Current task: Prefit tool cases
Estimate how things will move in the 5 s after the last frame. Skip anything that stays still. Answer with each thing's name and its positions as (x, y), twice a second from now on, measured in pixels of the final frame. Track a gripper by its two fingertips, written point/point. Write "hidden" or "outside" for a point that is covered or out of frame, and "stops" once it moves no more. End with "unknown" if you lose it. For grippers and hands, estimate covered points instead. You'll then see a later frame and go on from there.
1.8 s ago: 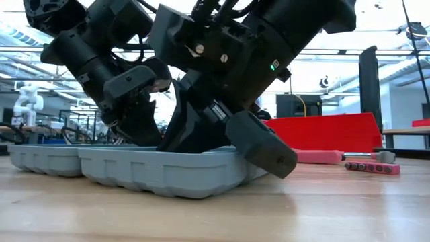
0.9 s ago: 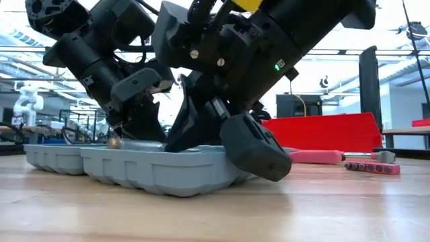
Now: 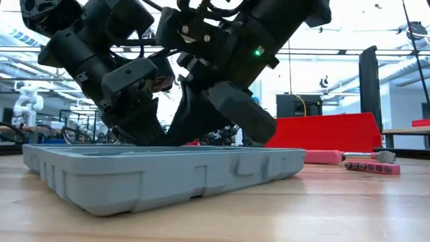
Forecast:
gray plastic tool case: (163, 175) (160, 174) (159, 173) (160, 173) (158, 173) (157, 172) (164, 169) (167, 170) (180, 169) (187, 169) (188, 169)
clear tester screwdriver with brass cap: (134, 155) (137, 154) (138, 154) (126, 145) (103, 145) (89, 146) (95, 147) (101, 147) (112, 147) (121, 148) (124, 148)
robot's left gripper: (166, 167)/(166, 167) (184, 113)/(184, 113) (148, 139)/(148, 139) (155, 155)/(155, 155) (156, 159)/(156, 159) (125, 114)/(125, 114) (103, 128)/(103, 128) (104, 166)/(104, 166) (115, 162)/(115, 162) (121, 161)/(121, 161) (119, 175)/(119, 175)
robot's right gripper: (170, 145)/(170, 142) (187, 106)/(183, 104) (196, 129)/(192, 124) (197, 157)/(193, 150) (181, 166)/(177, 159) (183, 167)/(181, 159) (175, 129)/(174, 123) (124, 96)/(126, 92) (103, 115)/(108, 107) (97, 151)/(106, 137) (110, 153)/(118, 138)

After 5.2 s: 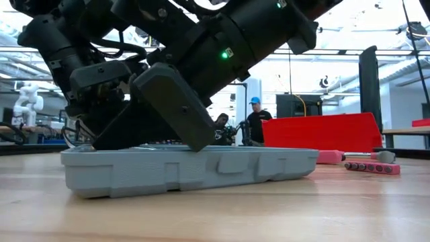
gray plastic tool case: (189, 169) (206, 172) (208, 173) (201, 171) (201, 171) (201, 176) (201, 186) (191, 187) (175, 180) (176, 169) (168, 161)
clear tester screwdriver with brass cap: (125, 148) (148, 141) (165, 130) hidden hidden hidden hidden hidden hidden hidden hidden
robot's left gripper: (120, 175)/(120, 175) (129, 170)/(129, 170) (123, 172)/(123, 172) (142, 111)/(142, 111) (156, 82)/(156, 82) (148, 148)/(148, 148) (149, 122)/(149, 122) (150, 126)/(150, 126) (130, 152)/(130, 151) (127, 157)/(127, 157) (154, 148)/(154, 148)
robot's right gripper: (110, 159)/(118, 144) (134, 172)/(139, 157) (185, 121)/(187, 109) (217, 118)/(219, 111) (240, 84)/(236, 88) (217, 108)/(218, 107) (291, 90)/(281, 98) (365, 147)/(347, 151) (310, 165)/(299, 163) (253, 155)/(248, 152) (240, 151)/(238, 149)

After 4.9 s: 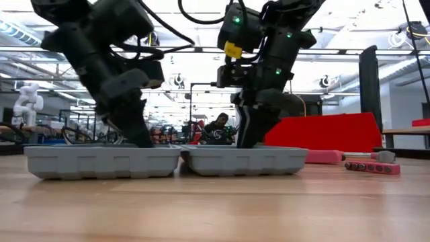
pink-handled bit screwdriver: (302, 157) (302, 157) (302, 157) (302, 157) (302, 157) (302, 157) (302, 157) (304, 157) (311, 155) (295, 139) (264, 121)
pink bit holder strip: (372, 167) (372, 167) (372, 167) (372, 167) (372, 167) (372, 167) (372, 167) (374, 168) (383, 169) (402, 172) (402, 172)
robot's left gripper: (150, 150)/(150, 150) (172, 104)/(172, 104) (173, 62)/(173, 62) (169, 78)/(169, 78) (172, 79)/(172, 79) (165, 91)/(165, 91) (163, 94)/(163, 94) (162, 96)/(162, 96) (162, 97)/(162, 97) (160, 98)/(160, 98) (156, 103)/(156, 103)
robot's right gripper: (242, 152)/(239, 150) (238, 133)/(235, 131) (255, 71)/(253, 73) (284, 90)/(284, 91) (279, 100)/(281, 106) (289, 117)/(291, 119) (289, 128)/(290, 127) (304, 174)/(306, 170) (314, 160)/(318, 161) (294, 146)/(300, 147) (277, 134)/(284, 137)

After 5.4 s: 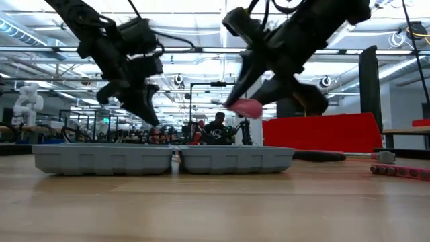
pink-handled bit screwdriver: (239, 107) (227, 117) (225, 125) (248, 120) (276, 110) (266, 120) (261, 121) (258, 129) (249, 127) (235, 119) (221, 111)
robot's left gripper: (156, 125)/(156, 125) (155, 131)/(155, 131) (152, 133)/(152, 133) (152, 133)/(152, 133) (151, 134)/(151, 134) (151, 134)/(151, 134) (149, 135)/(149, 135) (147, 140)/(147, 140) stops
robot's right gripper: (227, 106)/(234, 113) (198, 119)/(206, 127) (216, 119)/(226, 124) (232, 133)/(242, 137) (267, 117)/(277, 119) (257, 125)/(266, 128) (252, 127)/(262, 130) (248, 139)/(257, 141) (290, 133)/(298, 133) (293, 134)/(302, 134) (208, 115)/(217, 120)

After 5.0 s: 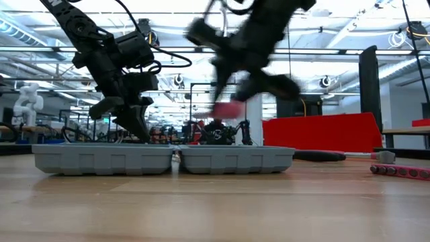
pink-handled bit screwdriver: (221, 111) (230, 122) (240, 134) (288, 124) (320, 126) (322, 139) (322, 148) (322, 157) stops
robot's right gripper: (208, 115)/(217, 120) (190, 129)/(200, 135) (203, 136)/(213, 142) (252, 119)/(261, 122) (320, 137)/(330, 136) (306, 141)/(323, 140) (320, 111)/(329, 109) (310, 110)/(319, 107) (298, 143)/(308, 141) (293, 146)/(302, 147) (303, 170)/(310, 168)

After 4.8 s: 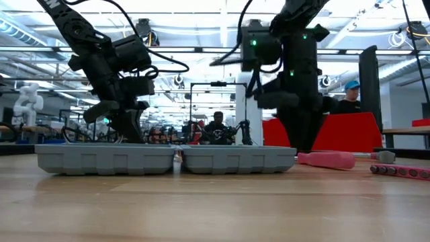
gray plastic tool case: (167, 159) (167, 159) (167, 159) (167, 159) (167, 159) (176, 162) (187, 164) (190, 165) (192, 166) (198, 166) (203, 166)
pink and black pliers: (306, 156) (304, 155) (291, 142) (286, 128) (233, 106) (192, 79) (175, 83) (177, 108) (179, 134) (176, 142) (185, 136)
robot's left gripper: (141, 145)/(141, 145) (143, 144)/(143, 144) (142, 144)/(142, 144) (132, 153)/(131, 153) (128, 153)/(128, 153) (121, 151)/(121, 151) (132, 146)/(132, 146) (130, 148)/(130, 148) (130, 149)/(130, 149) (123, 155)/(123, 155) (123, 156)/(123, 156)
robot's right gripper: (298, 156)/(306, 154) (302, 173)/(305, 172) (284, 150)/(287, 149) (275, 131)/(278, 132) (211, 92)/(215, 96) (170, 57)/(173, 63) (141, 61)/(148, 66) (132, 111)/(140, 115) (139, 124)/(147, 127) (148, 143)/(159, 147) (146, 120)/(159, 125)

